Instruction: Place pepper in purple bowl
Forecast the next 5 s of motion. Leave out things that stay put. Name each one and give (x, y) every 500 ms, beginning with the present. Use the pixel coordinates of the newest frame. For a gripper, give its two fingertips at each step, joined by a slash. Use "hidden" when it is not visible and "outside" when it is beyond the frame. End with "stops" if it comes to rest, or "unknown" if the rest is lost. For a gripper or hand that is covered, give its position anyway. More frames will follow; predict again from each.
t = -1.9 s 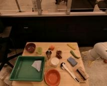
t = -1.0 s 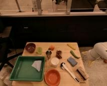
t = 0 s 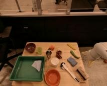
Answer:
robot's right gripper: (87, 66)/(82, 54) (87, 66)/(82, 54) (85, 64)/(81, 52) (83, 62)/(80, 50) (81, 61)/(78, 50) (79, 62)/(77, 50) (78, 61)/(75, 50) (77, 59)/(73, 49) (77, 60)/(72, 50) (77, 60)/(73, 50) (78, 60)/(75, 50)

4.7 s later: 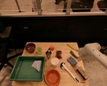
green pepper: (74, 55) (74, 55) (74, 55) (74, 55) (74, 55) (74, 55) (74, 55) (73, 55) (72, 54) (72, 51) (66, 49)
robot's right gripper: (78, 61)/(74, 50) (79, 60)/(76, 49) (78, 59)/(75, 49) (78, 60)/(75, 50) (78, 60)/(75, 50) (76, 59)/(73, 51) (76, 56)/(75, 54) (76, 55)/(75, 55) (76, 55)/(76, 54) (77, 53)/(77, 52) (71, 50)/(70, 49)

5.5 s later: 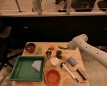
green pepper: (63, 48) (63, 48) (60, 44) (56, 43) (53, 43) (49, 42) (47, 42) (47, 42) (45, 41) (39, 41) (34, 43)
robot's right gripper: (68, 48)/(68, 48) (68, 48)/(68, 48) (64, 44)/(63, 43) (60, 43)/(60, 42) (56, 42)/(56, 42) (54, 41)/(53, 41) (52, 41)/(51, 40) (52, 41)/(51, 40) (50, 40)/(49, 39) (43, 39)/(42, 39) (39, 40)/(38, 40)

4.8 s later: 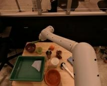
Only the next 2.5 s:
green pepper: (36, 42) (32, 44) (30, 45) stops
robot's right gripper: (40, 39)/(40, 39) (37, 41)/(36, 41) (34, 42)/(33, 42) (33, 43)/(33, 43) (33, 43)/(33, 43) (35, 45)/(31, 42)

